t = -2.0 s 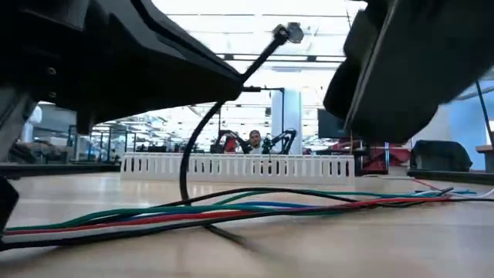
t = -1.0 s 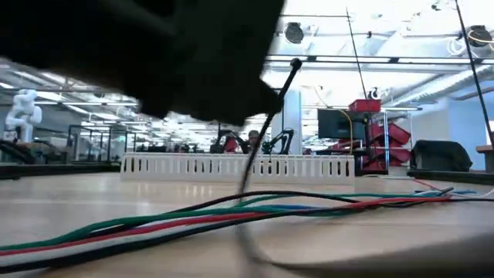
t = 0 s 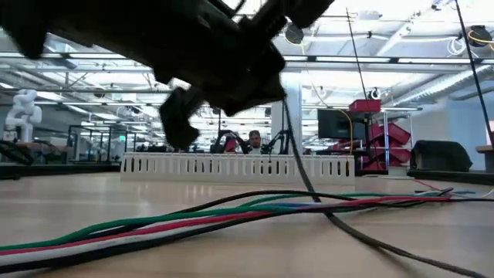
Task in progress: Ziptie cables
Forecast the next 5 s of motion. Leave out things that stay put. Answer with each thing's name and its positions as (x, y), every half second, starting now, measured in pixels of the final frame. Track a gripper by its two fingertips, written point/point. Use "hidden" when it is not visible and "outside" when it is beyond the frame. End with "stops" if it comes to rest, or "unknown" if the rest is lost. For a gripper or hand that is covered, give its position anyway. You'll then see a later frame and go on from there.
black zip tie: (313, 193) (306, 193) (298, 193) (294, 192) (293, 193) (298, 214) (301, 214) (298, 214) stops
multicoloured cable bundle: (239, 215) (252, 219) (265, 222) (270, 225) stops
left gripper: (285, 97)/(283, 92) (294, 105)/(292, 100) (302, 113)/(300, 109) (300, 114)/(298, 110) (299, 114)/(296, 110) (296, 158)/(293, 154) (292, 159)/(290, 154) stops

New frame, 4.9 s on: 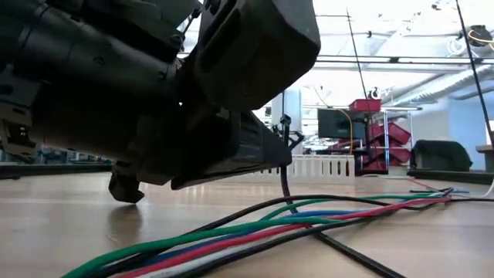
black zip tie: (296, 215) (302, 214) (302, 217) (301, 216) (300, 215) (298, 217) (298, 217) (299, 217) (301, 217) (305, 217) (312, 217)
left gripper: (291, 159)/(289, 154) (292, 159)/(289, 154) (297, 163)/(294, 157) (299, 164)/(296, 158) (299, 164)/(296, 159) (296, 168)/(294, 162) (296, 169)/(293, 164) (296, 169)/(294, 163) (298, 170)/(295, 164) (300, 171)/(298, 165) (304, 172)/(302, 167)

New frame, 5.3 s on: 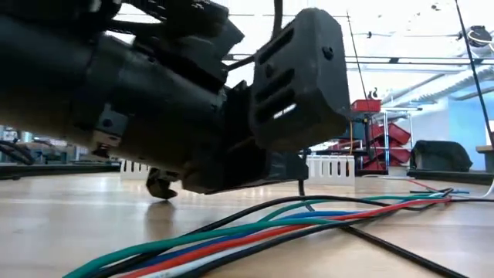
black zip tie: (320, 216) (317, 216) (314, 216) (311, 216) (309, 216) (317, 211) (333, 205) (348, 198) (362, 188) (376, 176) (381, 174)
left gripper: (308, 173)/(306, 168) (307, 173)/(304, 168) (305, 173)/(303, 168) (305, 173)/(303, 168) (305, 173)/(303, 168) (306, 165)/(304, 159) (308, 151)/(306, 146) (310, 137)/(308, 132) (330, 111)/(329, 105) (355, 82)/(353, 76) (362, 83)/(360, 76)

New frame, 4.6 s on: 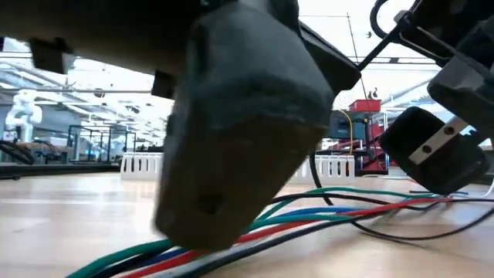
black zip tie: (378, 174) (382, 174) (390, 162) (394, 143) (393, 134) (396, 128) (388, 121) (379, 122) (383, 135) (378, 140) (387, 145)
multicoloured cable bundle: (272, 227) (274, 229) (274, 230) (274, 231) (270, 228) (264, 227) (258, 223) (256, 222) (259, 229) (261, 235) (261, 236)
left gripper: (360, 76)/(358, 70) (362, 84)/(360, 78) (363, 84)/(361, 78) (372, 90)/(370, 83) (378, 83)/(377, 76) (378, 82)/(377, 75) (369, 83)/(368, 76) (373, 81)/(371, 72) (405, 76)/(401, 60) (396, 82)/(396, 73) (393, 82)/(393, 75)
right gripper: (460, 60)/(467, 53) (466, 56)/(473, 49) (444, 73)/(452, 65) (432, 60)/(440, 52) (428, 60)/(436, 53) (437, 55)/(446, 48) (429, 44)/(437, 37) (412, 40)/(420, 33) (406, 48)/(413, 39) (437, 55)/(447, 49) (475, 61)/(484, 52)

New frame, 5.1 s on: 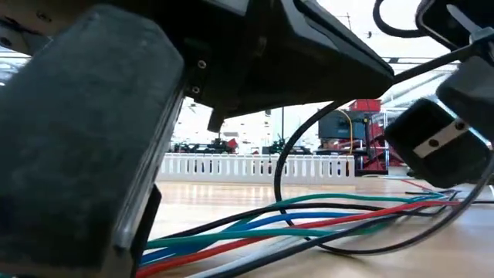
black zip tie: (390, 147) (391, 147) (392, 147) (391, 150) (408, 144) (447, 133) (401, 157) (305, 129) (296, 124) (302, 127) (293, 124)
multicoloured cable bundle: (261, 236) (261, 236) (261, 236) (261, 236) (266, 240) (310, 236) (290, 240) (254, 201) (249, 191) stops
left gripper: (393, 82)/(393, 75) (393, 82)/(393, 75) (393, 83)/(393, 76) (393, 83)/(393, 76) (410, 86)/(406, 77) (425, 98)/(415, 84) (296, 99)/(291, 91) (300, 70)/(290, 67) (312, 69)/(298, 66) (313, 73)/(298, 71) (307, 74)/(295, 72)
right gripper: (482, 62)/(492, 52) (475, 50)/(485, 42) (468, 39)/(479, 32) (464, 45)/(475, 39) (448, 28)/(459, 23) (395, 18)/(403, 10) (369, 59)/(371, 52) (320, 58)/(321, 51) (310, 59)/(311, 52) (308, 61)/(310, 55) (300, 61)/(302, 54)

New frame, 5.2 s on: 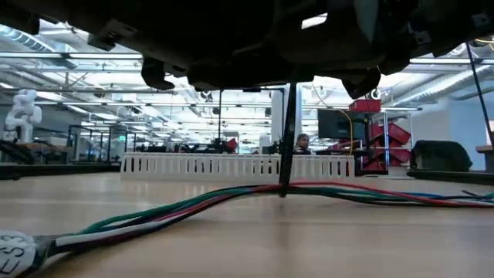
black zip tie: (289, 124) (288, 126) (288, 127) (286, 120) (285, 118) (281, 123) (278, 128) (276, 130) (278, 127) (272, 124) (265, 124)
multicoloured cable bundle: (251, 193) (251, 191) (251, 189) (247, 175) (247, 160) (246, 164) (246, 168) (245, 169) (243, 165) (241, 162) (243, 171)
left gripper: (304, 74)/(293, 73) (302, 79)/(292, 76) (295, 94)/(288, 90) (294, 113)/(288, 108) (297, 125)/(292, 119) (292, 132)/(287, 127) (287, 140)/(282, 135) (285, 143)/(280, 138) (287, 139)/(283, 134) (281, 132)/(277, 126) (271, 141)/(265, 135)
right gripper: (297, 60)/(299, 54) (291, 57)/(294, 52) (285, 48)/(289, 43) (282, 21)/(287, 17) (286, 12)/(292, 8) outside outside outside (303, 192)/(293, 167) (309, 200)/(309, 176) (321, 199)/(318, 186)

